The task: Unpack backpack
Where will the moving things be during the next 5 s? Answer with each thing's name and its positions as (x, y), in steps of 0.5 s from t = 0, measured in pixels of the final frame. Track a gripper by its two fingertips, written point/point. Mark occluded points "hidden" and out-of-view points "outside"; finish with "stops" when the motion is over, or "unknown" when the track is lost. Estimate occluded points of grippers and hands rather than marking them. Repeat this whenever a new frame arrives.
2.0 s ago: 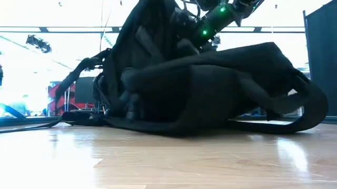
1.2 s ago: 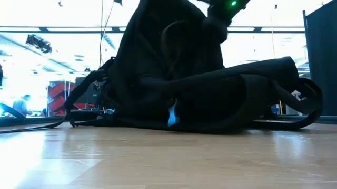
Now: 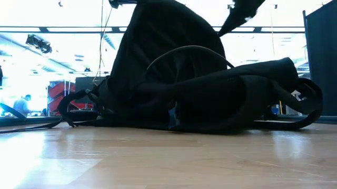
black backpack: (184, 83) (183, 83) (182, 84) (191, 69) (193, 62) (182, 67) (160, 76) (165, 75) (173, 74) (181, 74) (190, 75)
left gripper: (146, 2)/(146, 1) (145, 2)/(145, 0) (145, 2)/(145, 0) (144, 2)/(144, 0) (143, 2)/(143, 0) outside (125, 16)/(127, 12) outside outside (92, 30)/(102, 28) outside
right gripper: (220, 37)/(217, 34) (240, 39)/(237, 36) (254, 95)/(249, 88) (253, 74)/(247, 67) outside outside (149, 41)/(143, 36) (145, 33)/(139, 28) outside outside outside

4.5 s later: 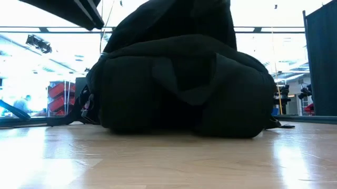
black backpack: (181, 74) (190, 75) (199, 76) (203, 77) (200, 78) (195, 83) (195, 82) (195, 83) (194, 84) (192, 89) (191, 91)
left gripper: (92, 30)/(102, 28) outside outside (122, 30)/(133, 24) (137, 54)/(146, 49) (139, 71)/(146, 66) (134, 59)/(143, 56) (131, 58)/(139, 56) (123, 61)/(130, 58) (136, 80)/(143, 78) (136, 79)/(143, 77)
right gripper: outside outside outside (288, 9)/(284, 6) (258, 46)/(253, 41) (233, 56)/(229, 51) (226, 58)/(221, 53) (225, 58)/(220, 52) (222, 58)/(218, 53) (220, 61)/(216, 57) (212, 75)/(208, 69)

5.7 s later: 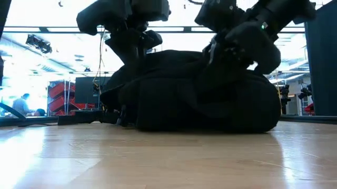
black backpack: (191, 93) (189, 90) (188, 88) (188, 88) (188, 88) (188, 87) (189, 83) (196, 64) (193, 53) (196, 57) (205, 65)
left gripper: (136, 79)/(143, 77) (122, 62)/(128, 59) (115, 47)/(119, 43) (116, 49)/(122, 45) (114, 70)/(125, 56) (120, 74)/(128, 59) (131, 61)/(133, 55) (147, 36)/(150, 30) outside outside outside
right gripper: (201, 93)/(196, 87) (194, 79)/(189, 72) (191, 71)/(186, 64) (190, 71)/(186, 64) (190, 70)/(185, 64) (188, 70)/(184, 64) (188, 63)/(184, 56) (194, 34)/(189, 28) outside outside outside

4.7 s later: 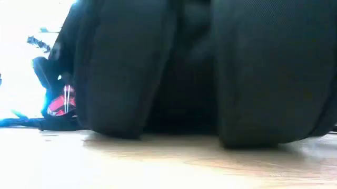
black backpack: (199, 60) (209, 68) (212, 71) (211, 72) (209, 72) (208, 72) (206, 72) (204, 71) (191, 74) stops
left gripper: outside (148, 54)/(151, 49) (150, 57)/(153, 53) (145, 52)/(148, 48) (140, 49)/(143, 45) (138, 50)/(141, 46) (140, 45)/(143, 41) (153, 21)/(155, 17) outside outside outside
right gripper: outside outside (258, 45)/(253, 38) (265, 58)/(259, 51) (268, 63)/(262, 57) (267, 60)/(261, 53) (263, 56)/(258, 49) (247, 50)/(242, 44) (221, 60)/(216, 54) (219, 59)/(213, 53) (217, 59)/(212, 53)

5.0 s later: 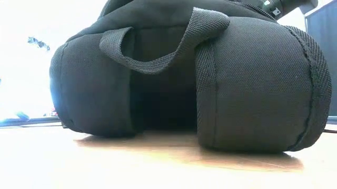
black backpack: (190, 74) (190, 74) (190, 74) (189, 74) (189, 75) (187, 75) (198, 77) (198, 77) (182, 76) (172, 83) (163, 90)
left gripper: outside outside outside outside (158, 49)/(165, 45) (161, 59)/(167, 55) (164, 65)/(170, 61) (166, 68)/(172, 64) outside outside (182, 63)/(197, 59)
right gripper: (217, 59)/(212, 53) (217, 59)/(212, 53) (217, 59)/(212, 53) (217, 60)/(212, 54) (224, 65)/(219, 58) (253, 79)/(246, 72) (254, 87)/(248, 81) (250, 81)/(244, 75) (240, 62)/(234, 56) (240, 70)/(235, 64) (240, 78)/(235, 73)

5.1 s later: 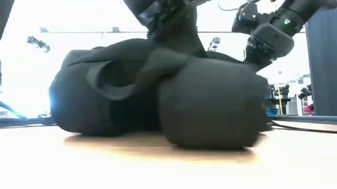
black backpack: (161, 91) (140, 87) (119, 82) (97, 83) (97, 83) (97, 83) (95, 84) (95, 85) (95, 85) (93, 86) (92, 86)
left gripper: (182, 63)/(197, 59) (135, 47)/(148, 43) (88, 31)/(98, 28) (51, 17)/(58, 15) (65, 13)/(74, 12) (106, 13)/(113, 9) (113, 15)/(121, 10) (118, 20)/(124, 15) (121, 23)/(125, 18) stops
right gripper: (240, 80)/(235, 75) (231, 69)/(227, 64) (223, 57)/(219, 53) (209, 53)/(203, 48) (190, 82)/(181, 73) (178, 81)/(171, 72) (160, 66)/(157, 60) (173, 64)/(170, 61) (175, 81)/(172, 77) (174, 89)/(170, 83) (171, 77)/(167, 72)

